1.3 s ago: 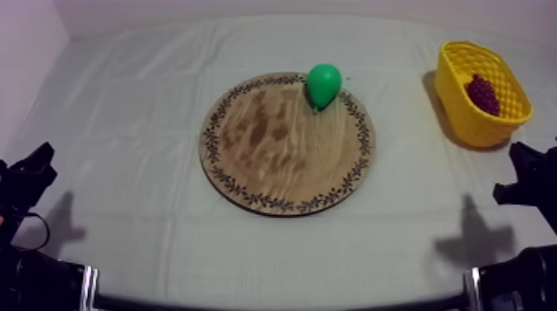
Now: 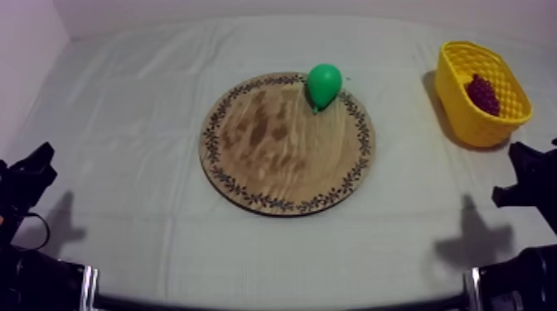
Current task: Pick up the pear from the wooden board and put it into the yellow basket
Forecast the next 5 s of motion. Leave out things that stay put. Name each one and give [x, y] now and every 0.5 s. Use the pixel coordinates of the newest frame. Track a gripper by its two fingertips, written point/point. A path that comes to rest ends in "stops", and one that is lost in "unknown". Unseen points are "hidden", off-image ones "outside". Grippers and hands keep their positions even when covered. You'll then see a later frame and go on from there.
robot's right gripper: [506, 151]/[507, 151] [505, 145]/[506, 145] [503, 88]/[504, 88] [424, 20]/[425, 20] [347, 21]/[347, 21] [323, 47]/[324, 46] [315, 67]/[335, 62] [299, 70]/[351, 59] [294, 87]/[342, 76] [291, 102]/[337, 91] [298, 101]/[331, 94]

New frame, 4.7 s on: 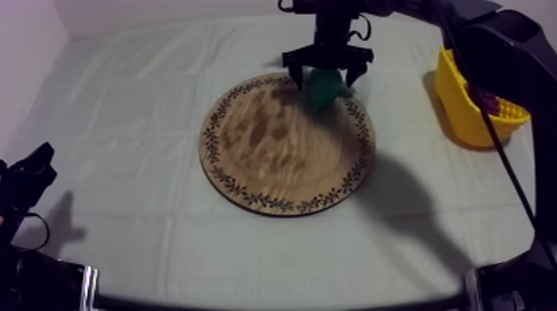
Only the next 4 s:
green toy pear: [324, 86] [326, 84] [373, 26] [463, 1] [495, 40] [486, 84] [473, 105] stops
robot's right gripper: [292, 103]/[338, 93] [300, 98]/[332, 91] [341, 42]/[375, 35] [426, 5]/outside [467, 55]/[499, 51] [456, 90]/[489, 88] [459, 70]/[501, 71] [491, 67]/[526, 71] [493, 122]/[515, 118]

